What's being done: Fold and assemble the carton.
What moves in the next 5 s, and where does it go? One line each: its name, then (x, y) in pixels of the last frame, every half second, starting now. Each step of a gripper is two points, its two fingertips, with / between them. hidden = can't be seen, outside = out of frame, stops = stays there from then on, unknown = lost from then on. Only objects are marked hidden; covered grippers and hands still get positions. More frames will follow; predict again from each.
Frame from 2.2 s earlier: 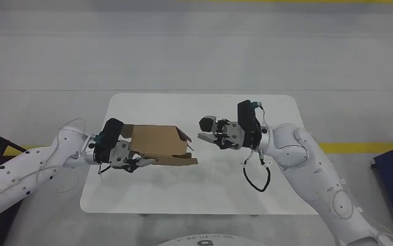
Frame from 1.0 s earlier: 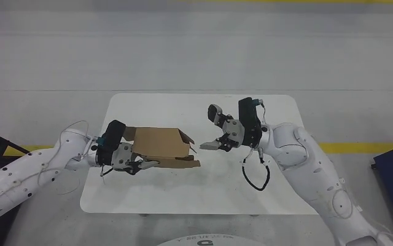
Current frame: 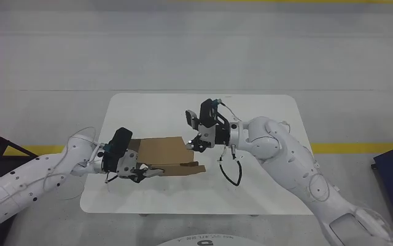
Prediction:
brown cardboard carton: (165, 156) (161, 151) (155, 137) (156, 137) (159, 140) (161, 143) (162, 148) (164, 151) (161, 147) (156, 141) (154, 143)
robot's left gripper: (166, 171)/(166, 172) (162, 166)/(162, 166) (157, 152)/(157, 152) (158, 152)/(158, 152) (163, 158)/(163, 159) (163, 157)/(163, 158) (163, 164)/(163, 164) (164, 164)/(164, 164) (165, 164)/(165, 165) (157, 151)/(157, 151) (160, 161)/(160, 161)
robot's right gripper: (175, 152)/(183, 116) (193, 148)/(197, 110) (201, 147)/(204, 110) (193, 150)/(199, 114) (185, 156)/(189, 118) (189, 149)/(193, 111) (197, 146)/(202, 107) (185, 150)/(194, 114) (179, 153)/(187, 117) (198, 159)/(203, 116) (186, 152)/(196, 113)

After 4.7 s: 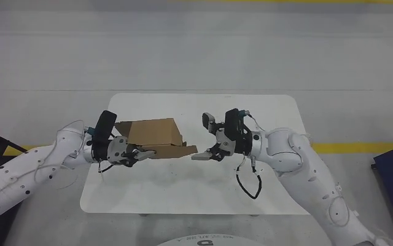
brown cardboard carton: (155, 138) (154, 147) (154, 139) (155, 134) (159, 141) (157, 137) (153, 133) (154, 141) (153, 139) (155, 143) (157, 148)
robot's left gripper: (157, 152)/(157, 153) (162, 163)/(161, 163) (158, 152)/(158, 153) (159, 151)/(159, 151) (161, 155)/(161, 155) (161, 152)/(161, 152) (154, 141)/(154, 142) (161, 156)/(161, 157) (159, 153)/(159, 153) (162, 158)/(162, 159) (166, 165)/(166, 166)
robot's right gripper: (192, 160)/(199, 118) (182, 153)/(192, 115) (191, 155)/(198, 114) (188, 149)/(200, 112) (189, 152)/(198, 113) (184, 151)/(192, 112) (194, 160)/(201, 116) (183, 142)/(197, 106) (188, 147)/(199, 107) (183, 144)/(196, 107) (174, 147)/(185, 110)

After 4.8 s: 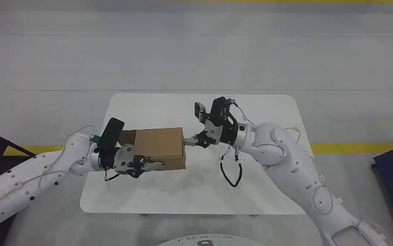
brown cardboard carton: (157, 149) (156, 147) (156, 145) (153, 140) (155, 143) (156, 147) (159, 152) (160, 155) stops
robot's left gripper: (165, 164)/(165, 164) (163, 160)/(163, 161) (158, 158)/(158, 158) (159, 159)/(159, 159) (160, 155)/(160, 156) (166, 162)/(166, 162) (168, 168)/(168, 168) (167, 168)/(167, 169) (168, 173)/(167, 173) stops
robot's right gripper: (179, 143)/(192, 107) (179, 141)/(190, 105) (197, 154)/(204, 114) (190, 144)/(202, 106) (187, 154)/(200, 113) (181, 155)/(190, 113) (179, 156)/(186, 115) (177, 162)/(180, 121) (179, 166)/(175, 125) (187, 165)/(178, 125) (190, 170)/(180, 128)

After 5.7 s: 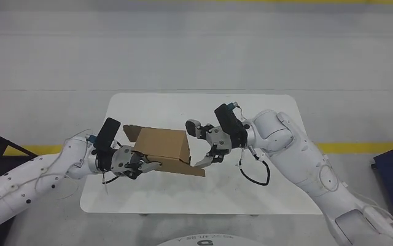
brown cardboard carton: (162, 150) (160, 147) (158, 143) (157, 143) (159, 148) (161, 153) (164, 155) (167, 156) (163, 152) (156, 157) (163, 144)
robot's left gripper: (163, 164)/(163, 164) (154, 149)/(154, 150) (158, 152)/(158, 153) (167, 157)/(167, 158) (169, 161)/(169, 161) (170, 165)/(170, 166) (174, 174)/(174, 175) (174, 173)/(174, 174) (168, 166)/(168, 167) (162, 171)/(162, 171) (171, 156)/(171, 156)
robot's right gripper: (195, 171)/(184, 128) (205, 152)/(198, 111) (187, 152)/(189, 113) (184, 151)/(185, 113) (197, 145)/(195, 108) (189, 152)/(185, 115) (183, 156)/(177, 119) (188, 164)/(173, 129) (204, 161)/(190, 122) (212, 145)/(209, 108) (211, 147)/(216, 111)

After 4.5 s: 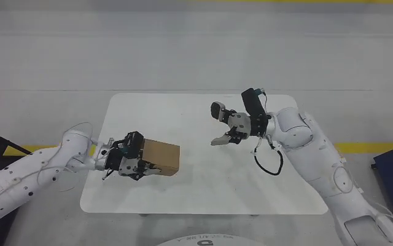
brown cardboard carton: (156, 157) (163, 144) (181, 144) (187, 144) (188, 143) (188, 143) (188, 143) (188, 144) (188, 149) stops
robot's left gripper: (162, 171)/(162, 171) (171, 156)/(171, 156) (185, 146)/(189, 161) (187, 122)/(198, 155) (148, 124)/(161, 156) (151, 122)/(168, 148) (166, 116)/(183, 145) (185, 122)/(191, 133) (185, 132)/(185, 132) (182, 133)/(182, 133) (180, 130)/(180, 130)
robot's right gripper: (212, 145)/(209, 108) (211, 147)/(216, 111) (220, 154)/(225, 116) (217, 157)/(224, 119) (201, 148)/(215, 123) (188, 142)/(201, 128) (194, 143)/(206, 126) (194, 152)/(205, 132) (187, 154)/(191, 147) (188, 151)/(188, 151) (187, 150)/(187, 150)

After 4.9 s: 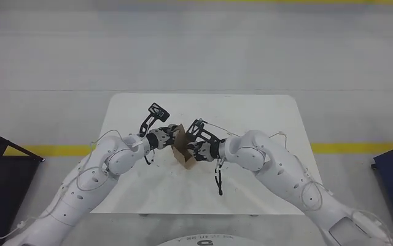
brown cardboard carton: (185, 148) (187, 150) (187, 152) (188, 151) (191, 152) (195, 154) (196, 155) (195, 155) (195, 154) (196, 151) (198, 149)
robot's left gripper: (180, 131)/(181, 131) (182, 134)/(182, 134) (182, 136)/(182, 136) (180, 134)/(180, 134) (184, 138)/(185, 138) (166, 127)/(179, 145) (149, 121)/(158, 141) (133, 116)/(141, 134) (131, 114)/(140, 133) stops
robot's right gripper: (187, 151)/(187, 150) (189, 148)/(190, 148) (190, 147)/(190, 147) (184, 149)/(185, 149) (187, 150)/(187, 150) (194, 156)/(195, 156) (191, 157)/(191, 157) (191, 158)/(191, 158) (191, 156)/(191, 156) (192, 153)/(192, 153) (195, 151)/(195, 151)

